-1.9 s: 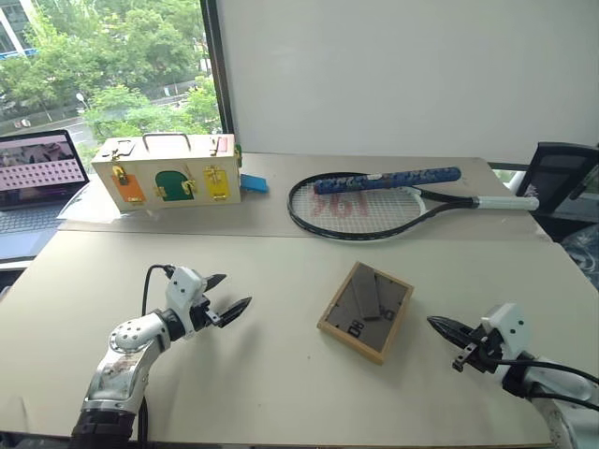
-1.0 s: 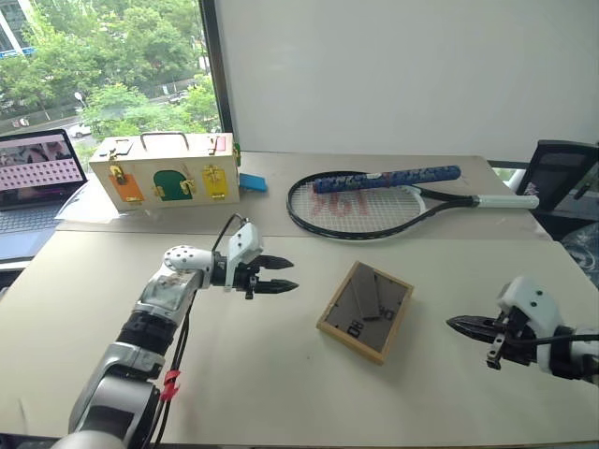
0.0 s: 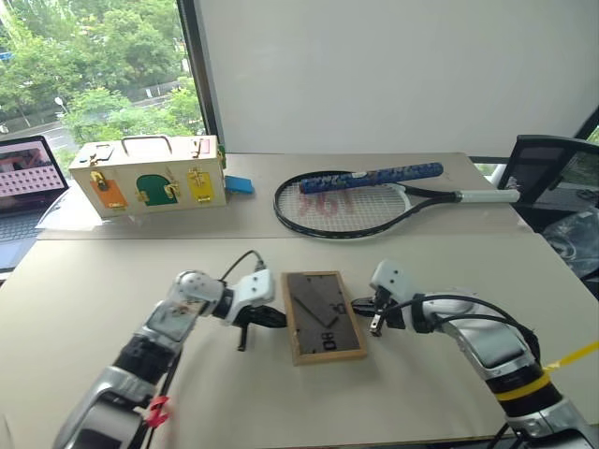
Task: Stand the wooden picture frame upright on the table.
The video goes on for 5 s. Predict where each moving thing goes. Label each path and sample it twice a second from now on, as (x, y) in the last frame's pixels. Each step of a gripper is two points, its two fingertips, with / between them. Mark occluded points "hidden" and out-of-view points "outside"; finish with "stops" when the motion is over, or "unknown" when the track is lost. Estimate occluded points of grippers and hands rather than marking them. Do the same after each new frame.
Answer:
wooden picture frame: (323, 316) (328, 320) (319, 319) (316, 319) (318, 318) (321, 317) (323, 316) (329, 318) (333, 303) (334, 305) (330, 300)
left gripper: (286, 325)/(285, 319) (273, 318)/(271, 314) (279, 316)/(278, 313) (267, 277)/(265, 274) (283, 288)/(280, 287) (304, 306)/(298, 306) (324, 323)/(316, 325) (326, 336)/(319, 339) (329, 321)/(321, 323) (329, 321)/(322, 324) (325, 316)/(318, 319)
right gripper: (351, 305)/(353, 302) (361, 327)/(363, 323) (354, 335)/(356, 331) (370, 326)/(373, 323) (371, 323)/(373, 320) (364, 326)/(366, 322) (358, 329)/(360, 325) (373, 314)/(376, 311) (356, 294)/(364, 282) (334, 311)/(347, 286) (354, 309)/(368, 283)

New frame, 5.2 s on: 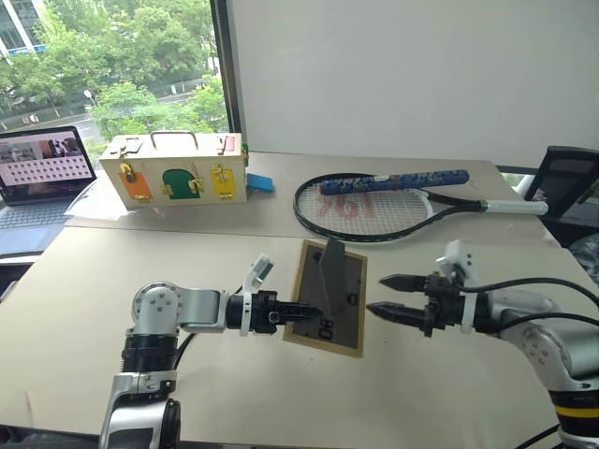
wooden picture frame: (328, 297) (314, 290) (316, 296) (315, 297) (315, 298) (313, 266) (310, 207) (312, 221) (312, 242) (310, 257) (311, 259)
left gripper: (323, 312)/(316, 315) (308, 303)/(303, 307) (310, 309)/(304, 313) (309, 309)/(303, 313) (308, 317)/(299, 318) (284, 312)/(272, 306) (245, 291)/(233, 278) (232, 288)/(218, 268) (227, 291)/(212, 268) (227, 289)/(212, 267) (231, 287)/(216, 265)
right gripper: (366, 306)/(379, 281) (387, 269)/(403, 244) (351, 245)/(353, 271) (346, 257)/(345, 277) (343, 261)/(346, 272) (338, 254)/(344, 257) (333, 241)/(343, 229) (326, 268)/(333, 256) (321, 284)/(329, 278) (316, 300)/(324, 294) (320, 309)/(330, 298)

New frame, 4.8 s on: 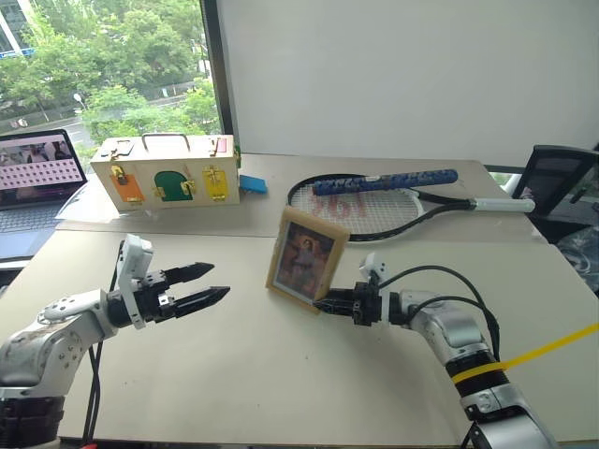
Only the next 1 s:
right gripper: (313, 304)/(321, 297) (331, 315)/(343, 298) (392, 303)/(412, 284)

